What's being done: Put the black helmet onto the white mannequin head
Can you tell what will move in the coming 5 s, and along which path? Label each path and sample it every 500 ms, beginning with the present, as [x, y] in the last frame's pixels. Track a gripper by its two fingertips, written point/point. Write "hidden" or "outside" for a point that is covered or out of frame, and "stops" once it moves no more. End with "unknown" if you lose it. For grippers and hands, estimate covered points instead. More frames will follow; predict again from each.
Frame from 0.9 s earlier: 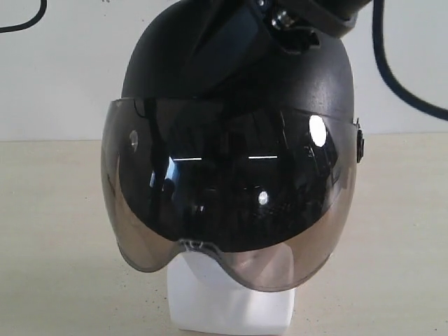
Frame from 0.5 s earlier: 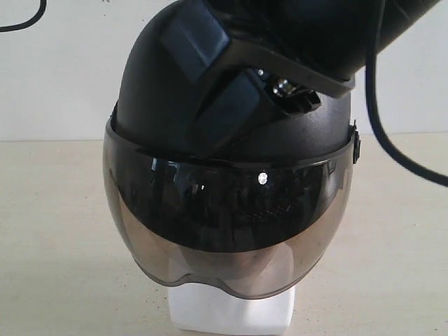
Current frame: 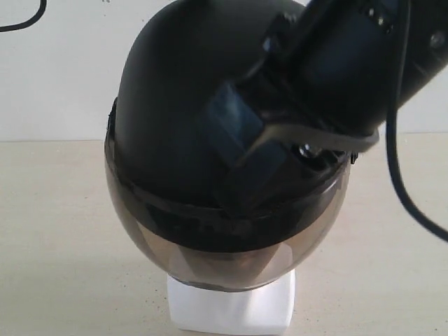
right gripper: [234, 214]/[218, 194] [304, 196]/[294, 176] [374, 178]/[371, 158] [445, 160]/[447, 141] [411, 206]/[422, 178] [414, 204]/[426, 177] outside outside outside outside outside

